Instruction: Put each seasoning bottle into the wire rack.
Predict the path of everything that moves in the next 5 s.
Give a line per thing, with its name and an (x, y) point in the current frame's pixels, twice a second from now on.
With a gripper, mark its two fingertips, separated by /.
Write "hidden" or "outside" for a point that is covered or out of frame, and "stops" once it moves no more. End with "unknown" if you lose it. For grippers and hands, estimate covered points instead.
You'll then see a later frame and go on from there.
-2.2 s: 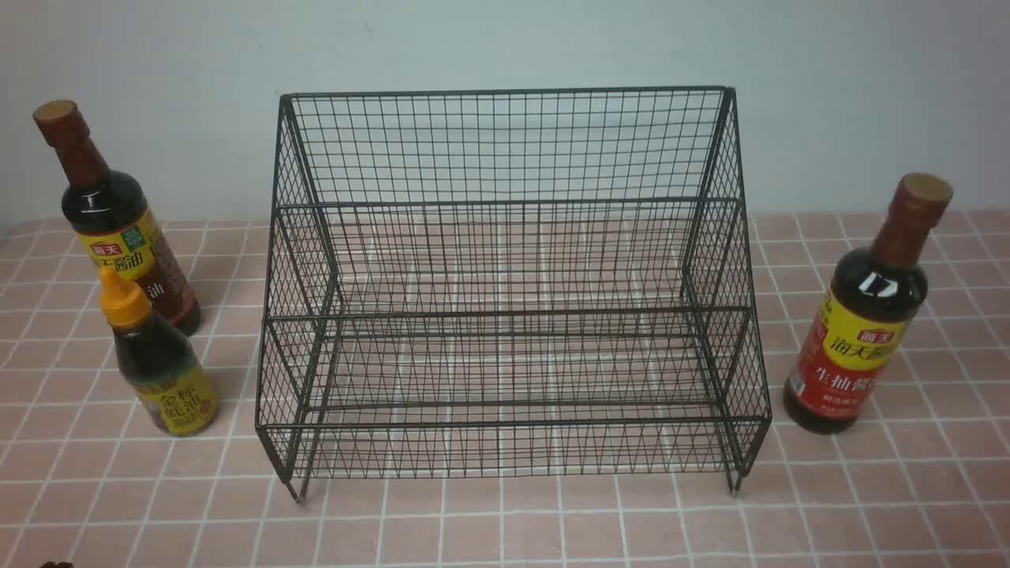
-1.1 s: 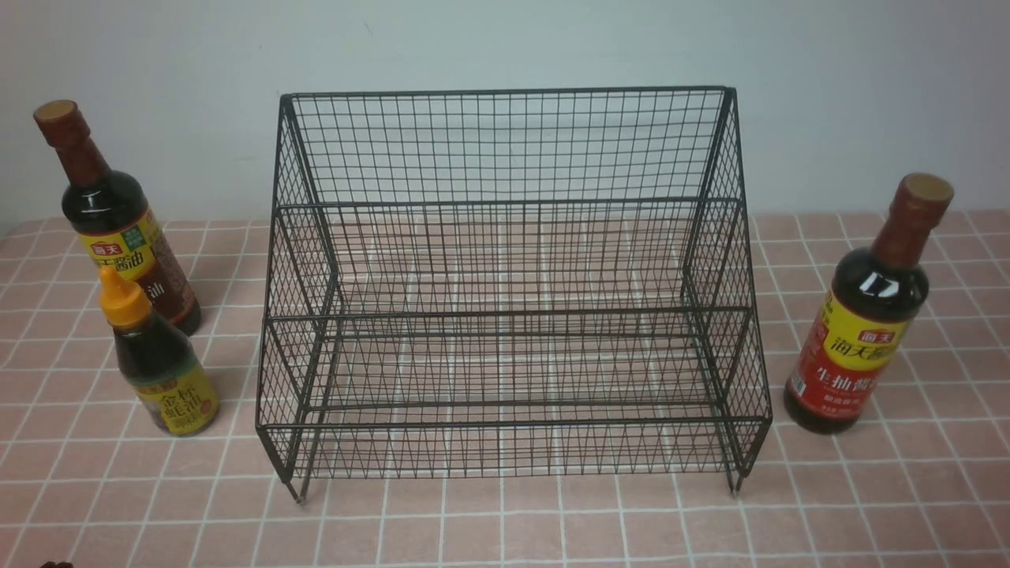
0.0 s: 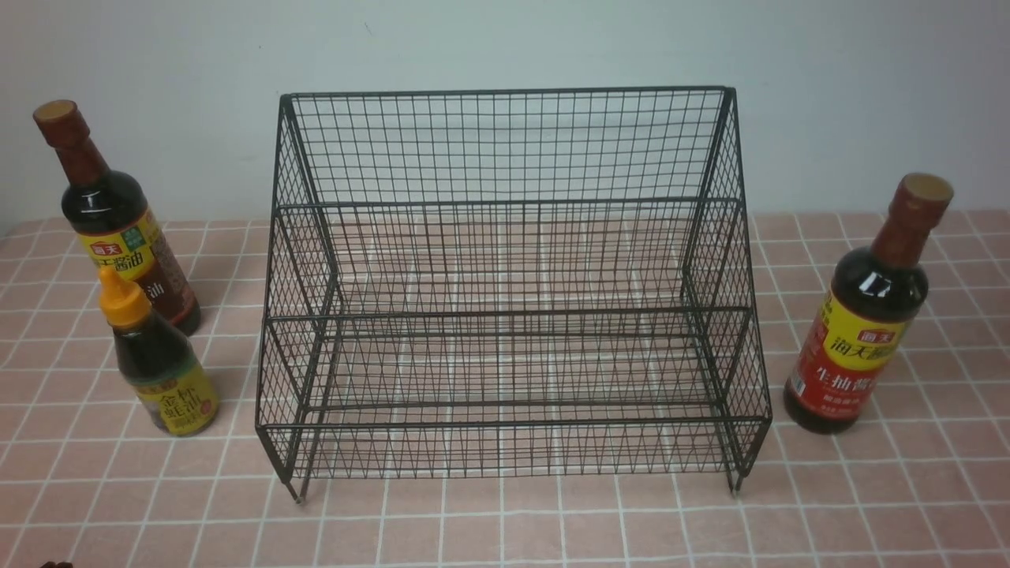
soy sauce bottle with red label: (862, 316) (888, 265) (914, 214) (901, 167) (737, 133) (654, 156) (665, 169) (639, 232) (608, 264) (593, 263) (584, 265)
robot's right gripper: outside (909, 123)/(984, 118) (856, 201)/(894, 196) outside outside outside outside (587, 106)/(617, 95) (586, 148)/(615, 135) (586, 115)/(636, 92) (1002, 105)/outside

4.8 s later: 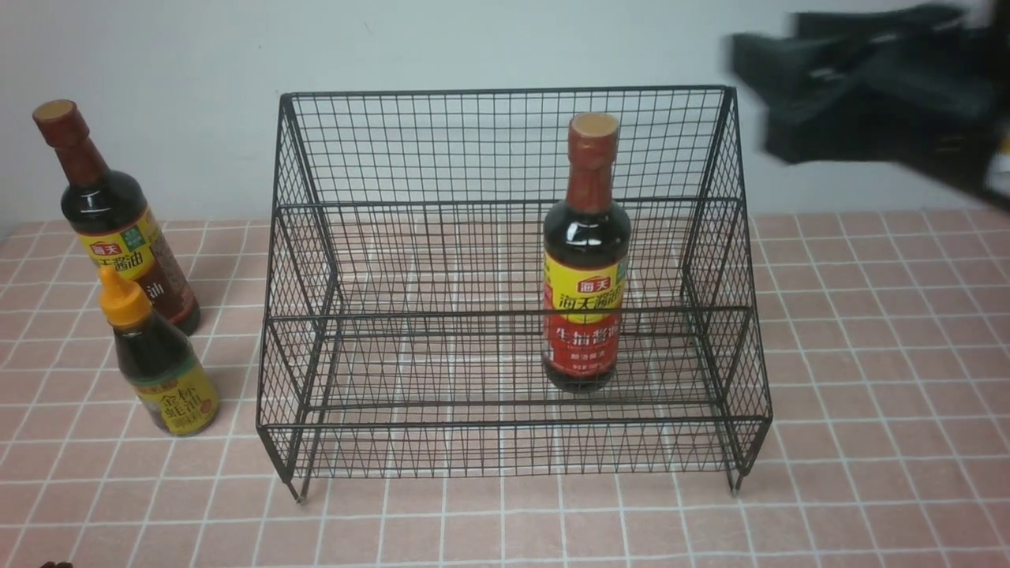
robot's left gripper: outside outside outside outside outside outside outside outside outside (58, 207)/(125, 200) (71, 246)/(143, 235)
robot's right gripper: (773, 46)/(827, 30) outside outside outside outside stops

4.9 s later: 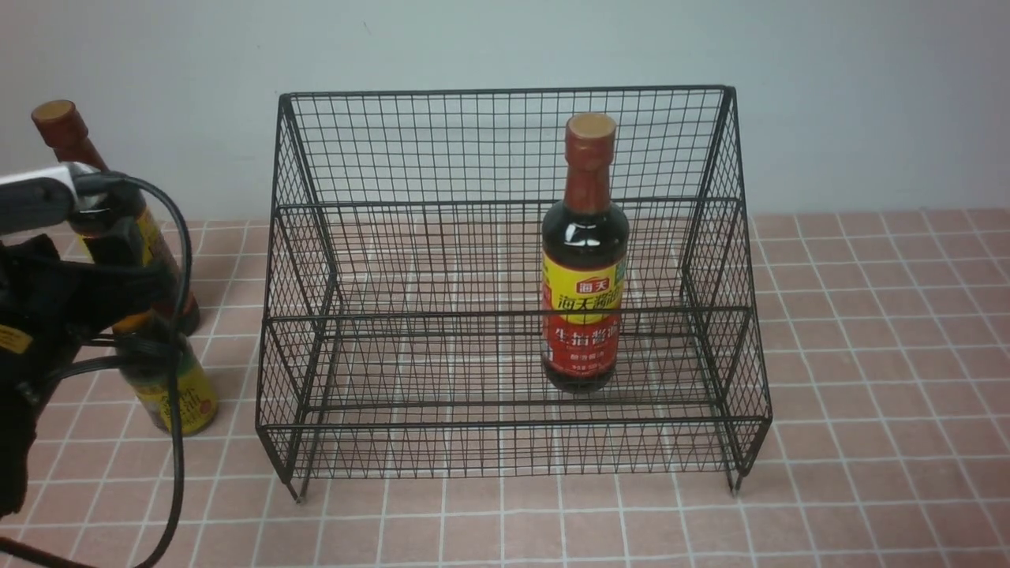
small sauce bottle with orange cap: (159, 360) (150, 331) (112, 289) (103, 267) (205, 291) (308, 316) (328, 303) (388, 358) (380, 369) (372, 379) (373, 382)
robot's left gripper: (63, 237)/(136, 225) (102, 282)/(150, 274) outside/(51, 123) (47, 90)/(101, 102) (224, 167)/(261, 180) (288, 201)/(319, 215) (314, 194)/(343, 211) (393, 266)/(419, 286) (375, 283)/(412, 303) (169, 185)/(205, 191) outside

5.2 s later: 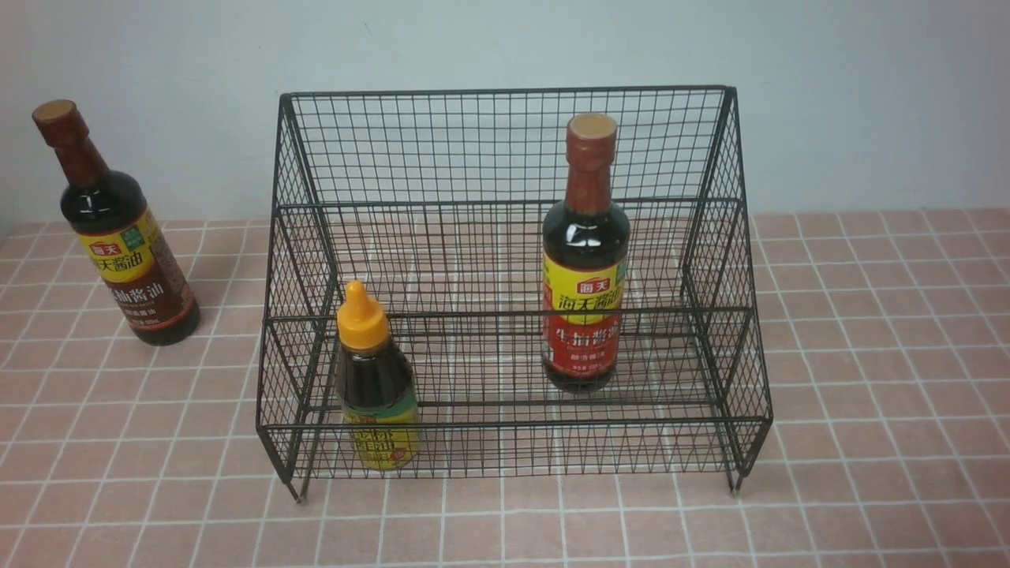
soy sauce bottle with brown label: (118, 234) (118, 234) (118, 234) (118, 234) (119, 230) (120, 164) (144, 13) (322, 24) (334, 64) (362, 118) (376, 179)
robot's left gripper: outside outside/(26, 59) (9, 83)/(92, 82) (43, 112)/(120, 113) (85, 124)/(122, 126) (36, 21)/(73, 20) outside outside outside outside (379, 80)/(412, 84)

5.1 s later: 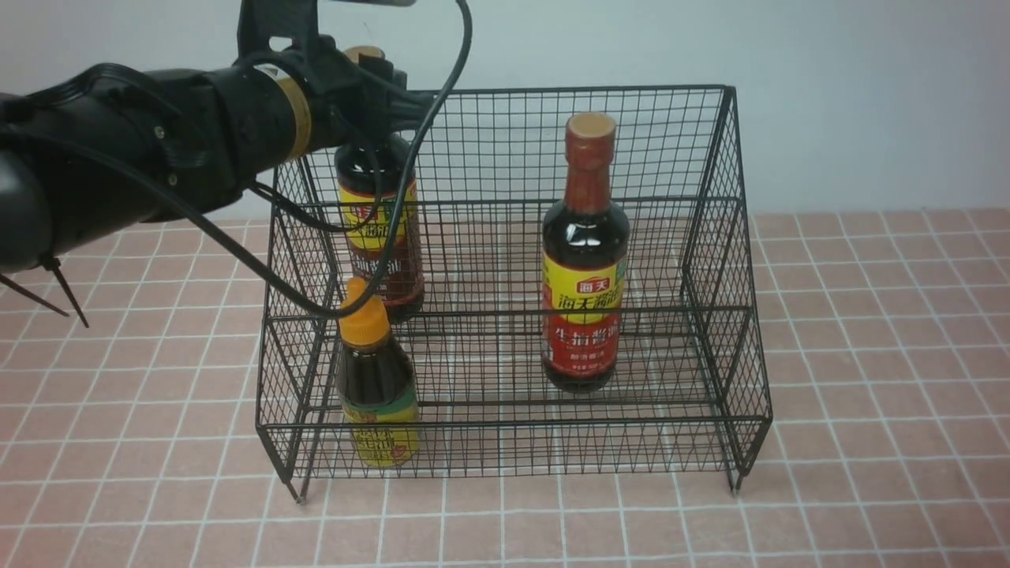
robot's left gripper: (378, 84)/(412, 87) (356, 56)/(414, 62) outside outside outside outside outside outside outside stops

